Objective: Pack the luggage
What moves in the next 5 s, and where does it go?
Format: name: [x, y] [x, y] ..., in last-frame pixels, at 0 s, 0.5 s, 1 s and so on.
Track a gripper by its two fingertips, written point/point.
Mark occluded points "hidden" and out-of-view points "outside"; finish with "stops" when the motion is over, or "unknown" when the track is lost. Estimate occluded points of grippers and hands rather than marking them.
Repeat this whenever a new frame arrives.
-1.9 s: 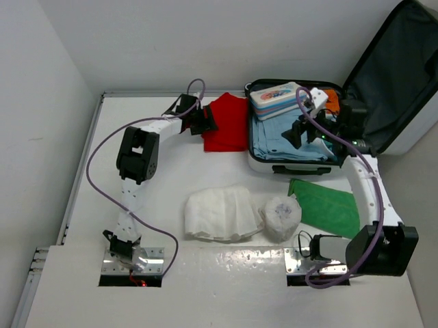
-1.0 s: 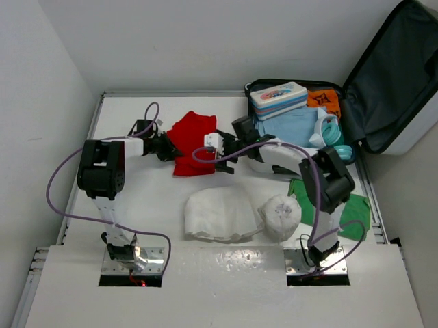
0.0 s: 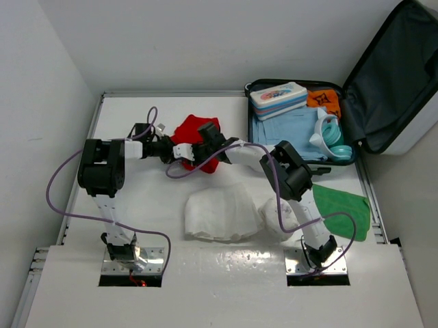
red folded garment: [197, 142] [230, 118] [263, 108] [289, 117] [296, 120] [299, 120] stops
wrapped white paper roll: [282, 217] [282, 217] [282, 217] [282, 217] [282, 217] [282, 217] [282, 217] [281, 217] [279, 199] [277, 142] [276, 138]
robot's left gripper: [188, 157]/[189, 156] [158, 145]/[165, 131] [159, 147]/[166, 133] [162, 151]/[172, 138] [164, 141]/[178, 142] [185, 166]/[193, 180] [186, 154]/[195, 170] stops
robot's right gripper: [190, 161]/[189, 157] [203, 117]/[203, 116] [264, 99]/[264, 99] [315, 108]/[315, 109] [314, 94]/[327, 103] [289, 141]/[305, 130] [283, 203]/[290, 189] [280, 215]/[285, 202] [281, 206]/[282, 203] [291, 110]/[295, 107] [277, 138]/[280, 136]

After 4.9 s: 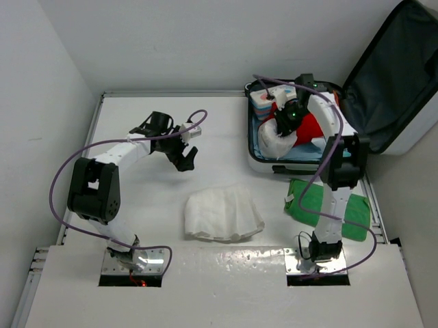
white folded cloth: [223, 213] [223, 213] [223, 213] [224, 214] [225, 220] [224, 216] [222, 207] [223, 202] [225, 199] [225, 195] [231, 174]
robot's left gripper: [184, 153]/[194, 168] [183, 153]/[193, 167] [185, 154]/[195, 169] [209, 191]/[209, 205] [218, 207]/[217, 212] [209, 204]/[209, 205] [212, 192]/[212, 193] [214, 184]/[214, 185] [214, 187]/[214, 187] [215, 179]/[215, 180] [217, 159]/[217, 179]
robot's right gripper: [279, 137]/[282, 134] [271, 139]/[278, 132] [272, 120]/[285, 107] [271, 140]/[284, 128] [262, 163]/[273, 153] [263, 180]/[271, 167] [241, 189]/[241, 171] [227, 187]/[226, 168] [220, 181]/[217, 160] [227, 196]/[223, 178] [223, 175]/[223, 174]

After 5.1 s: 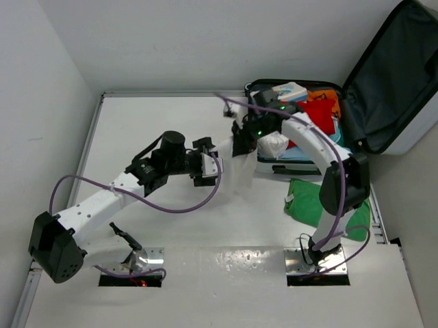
white folded cloth: [234, 166] [284, 79] [306, 103] [310, 102] stops
green towel: [328, 209] [328, 209] [328, 209] [328, 209] [327, 209] [319, 209] [310, 209] [272, 178] [276, 115] [293, 103] [299, 103]
robot's left gripper: [217, 150]/[219, 176] [215, 146]/[220, 172] [216, 149]/[221, 174] [214, 148]/[220, 172] [206, 142]/[216, 164] [202, 140]/[213, 161] [198, 139]/[209, 159] [198, 139]/[210, 160] [200, 139]/[211, 160] [200, 139]/[211, 160] [202, 132]/[213, 153]
robot's right gripper: [231, 155]/[231, 154] [295, 82]/[296, 82] [317, 114]/[318, 115] [322, 111]/[341, 113] [298, 191]/[310, 172] [288, 215]/[297, 195] [291, 202]/[291, 202] [255, 153]/[256, 152] [294, 79]/[295, 78] [320, 90]/[324, 87] [344, 59]/[367, 44]

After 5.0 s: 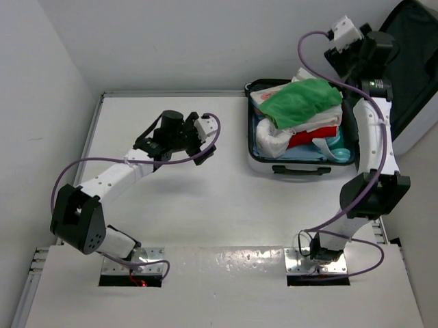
space-print suitcase: [346, 104] [346, 104] [346, 104] [339, 104] [310, 117] stops
robot's left gripper: [202, 132]/[213, 153] [199, 130]/[211, 150] [198, 131]/[210, 150] [189, 128]/[203, 145] [182, 129]/[199, 143] [199, 126]/[210, 132] [223, 136]/[228, 138] [249, 167]/[249, 179] [289, 178]/[286, 189] [304, 173]/[302, 184] [302, 174]/[300, 186]
robot's right gripper: [344, 59]/[367, 44] [406, 23]/[428, 1] outside [384, 41]/[386, 39] [212, 131]/[220, 107] [325, 73]/[346, 68] [359, 111]/[374, 112] [342, 154]/[353, 155] [372, 143]/[383, 147] [370, 147]/[381, 151] [363, 155]/[373, 159]

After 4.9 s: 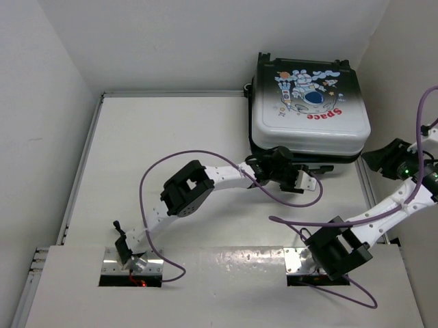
space-print suitcase: [307, 116] [307, 116] [307, 116] [298, 116] [284, 118] [271, 121] [251, 124] [237, 117] [226, 111] [220, 109] [220, 109]
robot's left gripper: [305, 176]/[303, 187] [306, 168]/[304, 180] [308, 168]/[306, 179] [275, 167]/[274, 173] [248, 169]/[248, 170] [226, 168]/[226, 169] [215, 174]/[215, 176] [219, 168]/[220, 170] [220, 168]/[220, 169] [210, 167]/[210, 168] [210, 167]/[210, 168]
robot's right gripper: [364, 154]/[375, 158] [363, 156]/[373, 159] [363, 156]/[373, 160] [348, 158]/[358, 160] [335, 160]/[346, 161] [337, 157]/[345, 158] [313, 120]/[321, 122] [282, 102]/[290, 102] [298, 136]/[304, 131] [278, 147]/[282, 138] [272, 142]/[276, 134]

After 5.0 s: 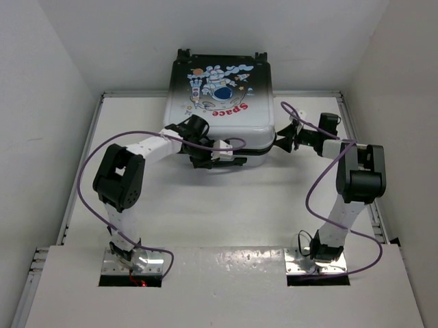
robot's left gripper: [210, 167]/[210, 168] [209, 168]/[209, 169] [210, 168]/[210, 169] [210, 169]/[210, 169] [212, 171]/[212, 171] [224, 168]/[224, 169] stops
robot's right gripper: [272, 142]/[276, 134] [271, 135]/[271, 134] [273, 144]/[273, 143] [270, 151]/[270, 150] [260, 162]/[261, 162] [236, 185]/[236, 185] [257, 168]/[264, 162] [260, 173]/[269, 170] [260, 160]/[266, 158] [260, 156]/[261, 156] [249, 160]/[250, 160]

